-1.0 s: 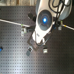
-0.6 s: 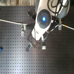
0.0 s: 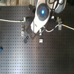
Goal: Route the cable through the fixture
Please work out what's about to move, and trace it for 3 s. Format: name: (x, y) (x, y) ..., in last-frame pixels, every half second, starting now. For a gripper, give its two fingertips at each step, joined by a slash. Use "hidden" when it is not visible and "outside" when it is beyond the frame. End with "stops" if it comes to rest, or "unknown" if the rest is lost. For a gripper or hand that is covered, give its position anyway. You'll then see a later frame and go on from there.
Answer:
white cable with colored bands: (39, 22) (38, 20) (37, 20) (38, 19) (38, 18) (38, 19) (38, 19)
robot's right gripper: (40, 22)/(41, 22) (40, 20)/(40, 20) (38, 19)/(38, 18) (39, 18)/(40, 17) (40, 17)/(40, 17) (39, 17)/(39, 17) (38, 20)/(39, 19)

